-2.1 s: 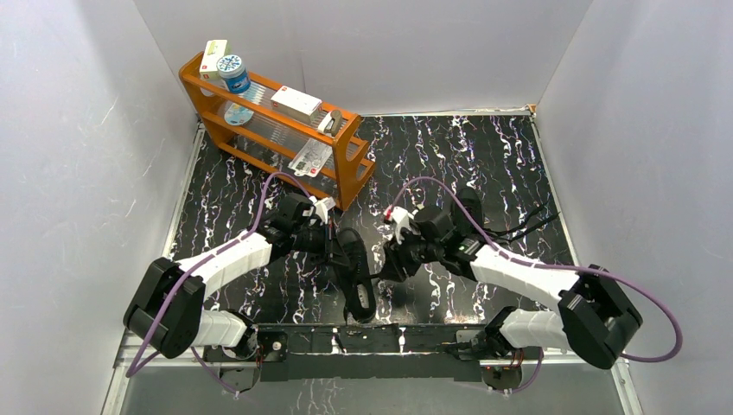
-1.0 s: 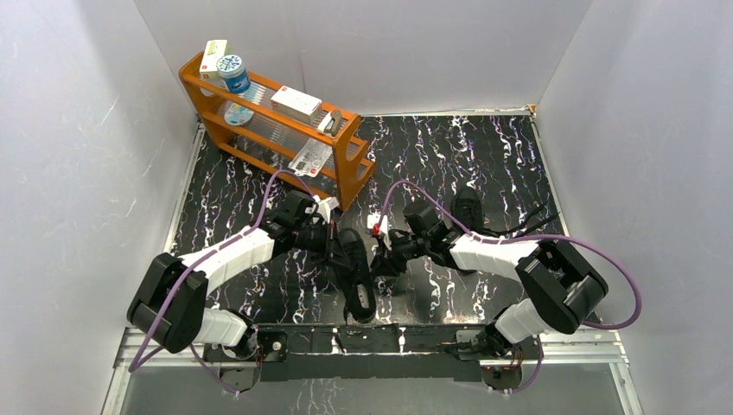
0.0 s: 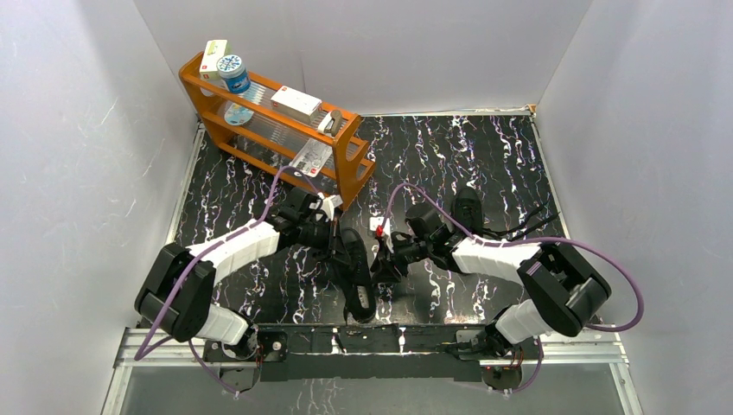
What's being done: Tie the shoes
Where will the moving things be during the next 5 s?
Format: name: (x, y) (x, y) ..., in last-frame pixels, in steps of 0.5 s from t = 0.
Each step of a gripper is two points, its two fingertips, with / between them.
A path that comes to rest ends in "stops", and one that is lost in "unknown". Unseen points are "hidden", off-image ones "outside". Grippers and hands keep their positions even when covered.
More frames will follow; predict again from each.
robot's left gripper: (351, 263)/(351, 263) (352, 262)/(352, 262) (352, 261)/(352, 261) (346, 264)/(349, 264) (339, 247)/(353, 245) (359, 258)/(363, 257) (350, 285)/(350, 285) (347, 301)/(347, 301) (342, 306)/(347, 305) (327, 278)/(340, 272) (341, 275)/(343, 273)
robot's right gripper: (370, 281)/(370, 269) (368, 279)/(368, 274) (371, 264)/(371, 264) (365, 260)/(365, 260) (368, 270)/(368, 270) (368, 272)/(368, 272) (366, 280)/(366, 280) (363, 286)/(363, 286) (365, 278)/(365, 278) stops

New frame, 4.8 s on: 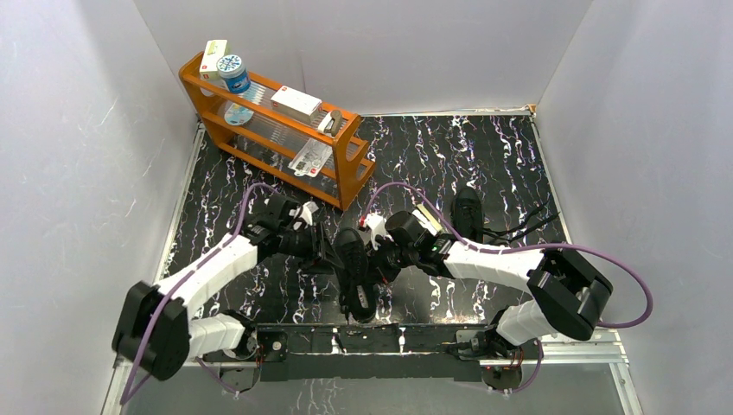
robot's left gripper: (335, 271)/(342, 267) (342, 277)/(345, 276) (347, 275)/(347, 275) (347, 265)/(347, 265) (349, 264)/(349, 264) (349, 266)/(349, 266) (348, 271)/(348, 271) (349, 278)/(349, 278) (331, 272)/(339, 269) (336, 278)/(344, 274) (345, 255)/(350, 254)
robot's right gripper: (365, 279)/(365, 279) (365, 279)/(365, 279) (363, 275)/(363, 275) (361, 269)/(361, 269) (354, 271)/(354, 271) (351, 269)/(351, 269) (351, 268)/(351, 268) (345, 271)/(345, 271) (350, 275)/(350, 275) (352, 281)/(352, 281) (353, 281)/(353, 281)

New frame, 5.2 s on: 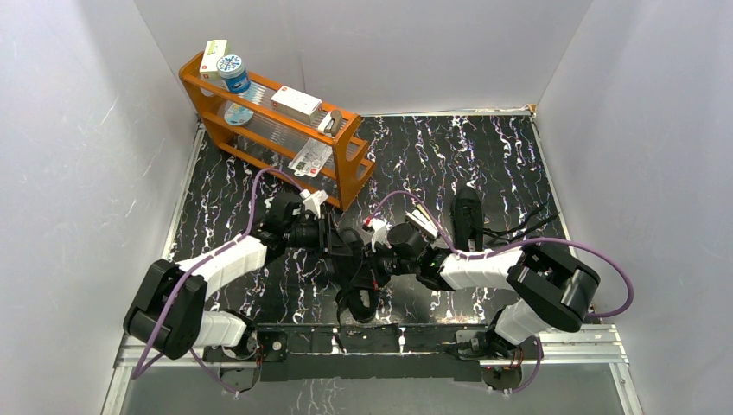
robot's left gripper: (346, 254)/(351, 253) (350, 268)/(354, 267) (349, 277)/(351, 276) (352, 278)/(356, 277) (353, 284)/(356, 283) (351, 275)/(351, 275) (353, 269)/(353, 269) stops
robot's right gripper: (353, 281)/(353, 281) (353, 279)/(353, 279) (356, 277)/(356, 277) (357, 278)/(357, 278) (357, 277)/(357, 277) (355, 278)/(360, 274) (365, 251)/(369, 245) (354, 261)/(356, 257) (353, 265)/(353, 264) stops

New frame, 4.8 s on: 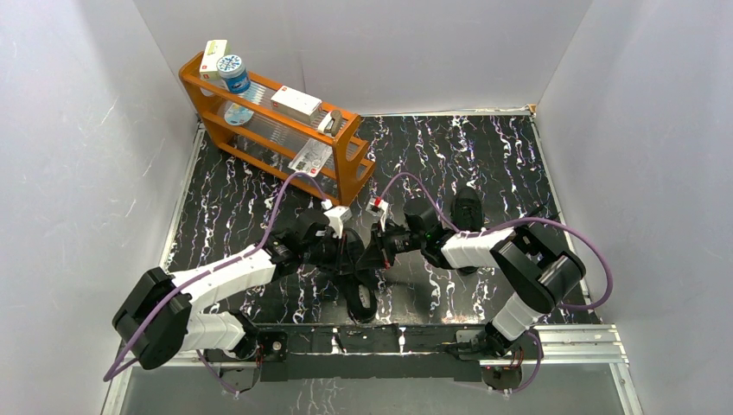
robot's left gripper: (353, 268)/(353, 268) (351, 268)/(351, 268) (357, 269)/(357, 269) (352, 270)/(352, 270) (351, 271)/(351, 271) (351, 269)/(351, 269) (351, 270)/(351, 270) (351, 270)/(351, 270) (351, 271)/(351, 271) (349, 275)/(351, 275) (338, 267)/(349, 264)

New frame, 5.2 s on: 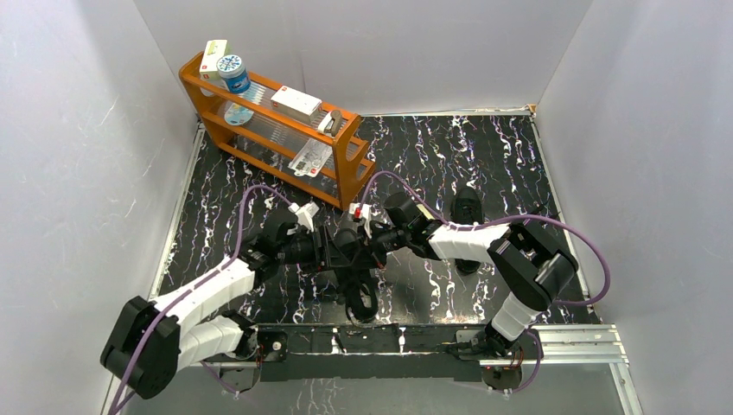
robot's left gripper: (338, 266)/(349, 264) (349, 273)/(352, 272) (350, 272)/(351, 272) (353, 263)/(353, 263) (357, 261)/(357, 261) stops
robot's right gripper: (351, 267)/(351, 267) (351, 267)/(351, 267) (351, 266)/(351, 266) (351, 266)/(351, 266) (363, 247)/(368, 238) (364, 259)/(366, 254) (358, 263)/(359, 260) stops

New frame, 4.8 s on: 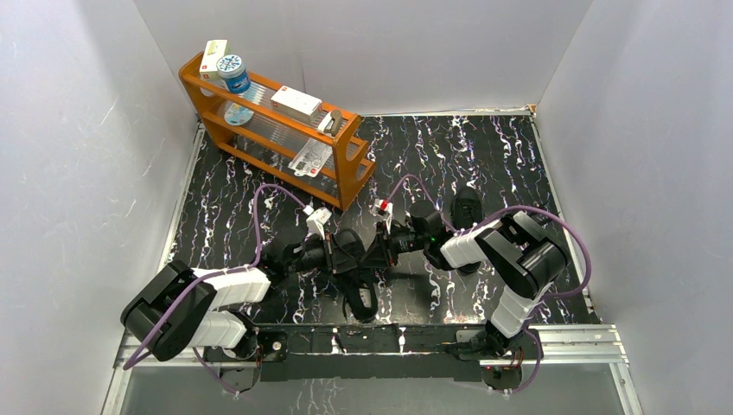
robot's left gripper: (360, 263)/(360, 263) (362, 267)/(362, 267) (362, 267)/(362, 267) (361, 268)/(361, 268) (362, 266)/(362, 266) (357, 264)/(360, 265) (342, 272)/(350, 271) (341, 282)/(345, 280) (343, 287)/(343, 287) (337, 293)/(337, 293) (332, 296)/(332, 296)
robot's right gripper: (358, 265)/(359, 262) (361, 270)/(361, 261) (366, 277)/(365, 265) (360, 276)/(358, 265) (358, 274)/(358, 274) (358, 271)/(358, 271) (357, 270)/(357, 270) (359, 272)/(359, 272) (364, 268)/(364, 268) (371, 269)/(371, 269) (374, 267)/(374, 267)

